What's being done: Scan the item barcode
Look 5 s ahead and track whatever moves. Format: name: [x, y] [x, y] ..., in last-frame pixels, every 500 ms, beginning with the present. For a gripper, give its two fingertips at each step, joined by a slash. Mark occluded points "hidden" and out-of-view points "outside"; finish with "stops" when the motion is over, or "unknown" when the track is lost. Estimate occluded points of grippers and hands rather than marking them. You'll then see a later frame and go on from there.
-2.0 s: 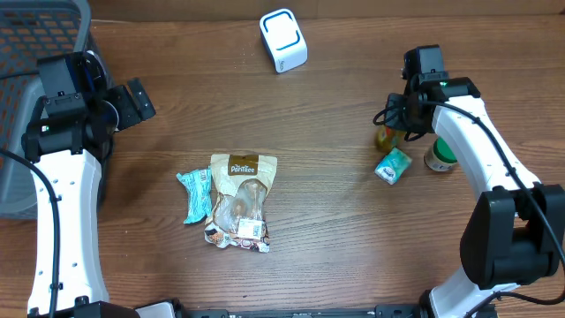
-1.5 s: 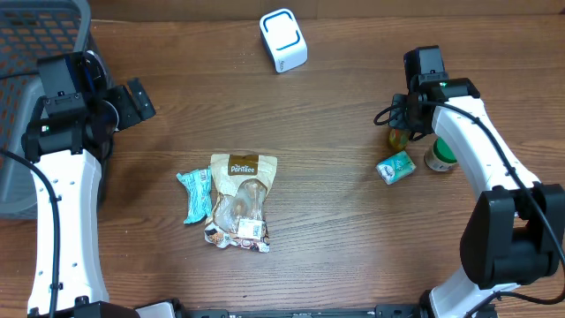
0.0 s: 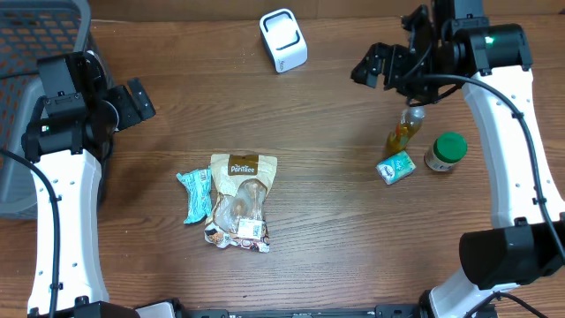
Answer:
beige and brown snack pouch: [240, 202] [240, 202] [240, 202] [240, 202] [240, 202] [242, 201] [251, 197] [260, 192] [267, 188] [271, 184] [272, 184]
robot's right gripper: [355, 78]/[394, 90] [298, 105]/[338, 107] [231, 149]/[270, 134] [219, 171]/[252, 163] [231, 180]/[241, 177] [235, 180]/[235, 180] [230, 189]/[230, 189] [267, 176]/[268, 175] [263, 159]/[269, 158] [274, 155]/[282, 153] [278, 151]/[291, 149]

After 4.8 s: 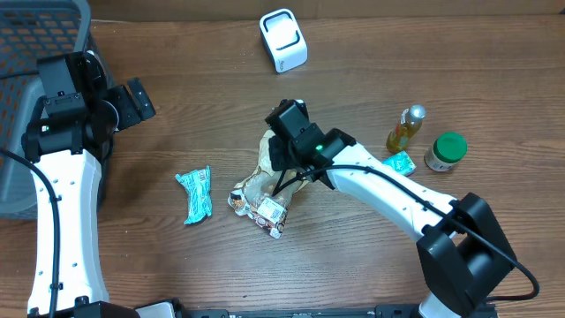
beige and brown snack pouch: [272, 184] [272, 184] [272, 184] [272, 184] [272, 184] [270, 185] [265, 194] [258, 204] [258, 204] [270, 186] [270, 183]
robot's left gripper: [100, 118]/[143, 97] [100, 118]/[143, 97] [111, 114]/[146, 96] [216, 155]/[216, 155] [257, 195]/[257, 195] [255, 199]/[255, 199] [249, 199]/[249, 199] [249, 185]/[249, 185] [231, 226]/[232, 226] [238, 217]/[238, 217] [236, 209]/[236, 209]
robot's right gripper: [278, 150]/[290, 149] [275, 154]/[294, 151] [281, 161]/[308, 154] [297, 148]/[324, 143] [293, 147]/[319, 141] [284, 164]/[305, 158] [282, 174]/[301, 170] stops

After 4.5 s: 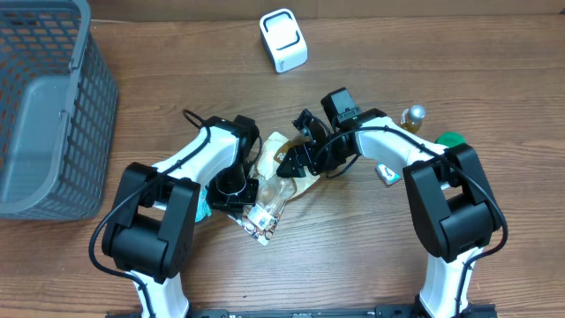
beige and brown snack pouch: [270, 186] [270, 183] [270, 180] [269, 177] [264, 80] [275, 14] hidden hidden hidden [269, 28] [300, 132]
robot's left gripper: [238, 217]/[238, 217] [236, 209]/[236, 209] [235, 208]/[236, 208] [236, 162]/[237, 162] [174, 94]/[192, 89] [127, 99]/[171, 83] stops
robot's right gripper: [281, 173]/[301, 168] [283, 176]/[301, 173] [281, 180]/[290, 180] [283, 171]/[286, 170] [285, 86]/[288, 83] [300, 20]/[304, 17] [281, 11]/[283, 7] [277, 21]/[279, 17] [277, 21]/[280, 18] [300, 48]/[303, 45] [318, 146]/[321, 146]

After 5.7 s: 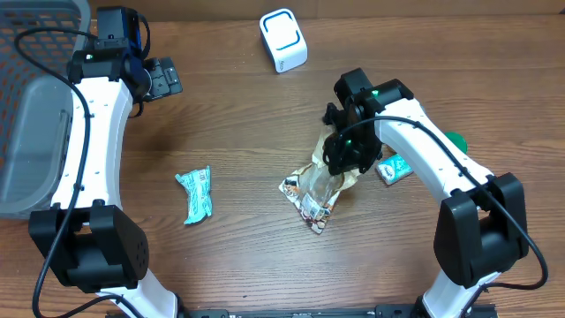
beige and brown snack pouch: [320, 179] [308, 187] stops
crinkled turquoise packet: [196, 194] [196, 194] [196, 194] [196, 194] [196, 194] [203, 190] [213, 184] [221, 182] [229, 181] [232, 180] [234, 181]
robot's left gripper: [127, 99]/[170, 83] [127, 99]/[170, 83] [127, 98]/[170, 83] [160, 136]/[161, 136] [180, 187]/[180, 187] [187, 203]/[200, 199] [209, 192]/[212, 191] [220, 173]/[229, 172] [213, 175]/[227, 173] [220, 181]/[232, 179] [219, 191]/[237, 187]
robot's right gripper: [334, 171]/[342, 169] [315, 142]/[348, 139] [239, 161]/[273, 158] [253, 184]/[260, 183] [294, 168]/[301, 169] [294, 167]/[305, 168] [296, 161]/[312, 162] [281, 143]/[290, 143] [254, 157]/[261, 157] [247, 168]/[254, 168] [249, 172]/[252, 172]

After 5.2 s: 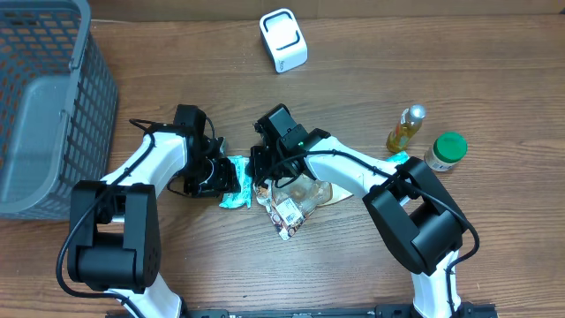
crinkled turquoise packet: [236, 182] [235, 182] [226, 134] [239, 127] [254, 131] [256, 120] [256, 118] [245, 118] hidden hidden [260, 9]
robot's left gripper: [220, 194]/[238, 190] [231, 190]/[232, 190] [221, 148]/[222, 148] [238, 139]/[239, 139] [252, 142]/[252, 142] [238, 134]/[262, 135] [254, 122]/[261, 125] [250, 125]/[250, 125] [219, 90]/[220, 90] [238, 12]/[240, 12] [254, 12]/[255, 12]
robot's right gripper: [250, 171]/[253, 172] [246, 169]/[249, 169] [268, 145]/[285, 147] [266, 137]/[280, 138] [264, 126]/[265, 126] [263, 109]/[263, 109] [262, 113]/[262, 113] [261, 102]/[274, 106] [292, 156]/[322, 165] [308, 162]/[345, 165] [305, 150]/[341, 152]

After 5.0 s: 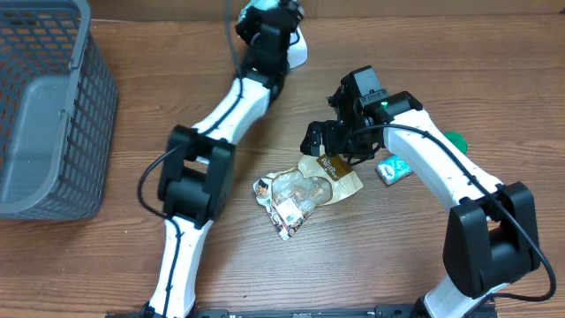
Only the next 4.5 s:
crinkled turquoise packet: [260, 9] [269, 21] hidden [243, 136] [241, 145] stops
robot's left gripper: [254, 12]/[255, 12] [266, 27]/[266, 28] [247, 40]/[248, 41] [238, 119]/[242, 119] [231, 141]/[269, 138] [227, 108]/[266, 103] stops
robot's right gripper: [305, 150]/[341, 152] [305, 150]/[341, 152] [305, 150]/[341, 152] [305, 150]/[341, 152] [305, 150]/[341, 152] [305, 150]/[341, 152] [305, 150]/[341, 152] [310, 133]/[348, 132] [411, 154]/[465, 143] [448, 215]/[501, 216]

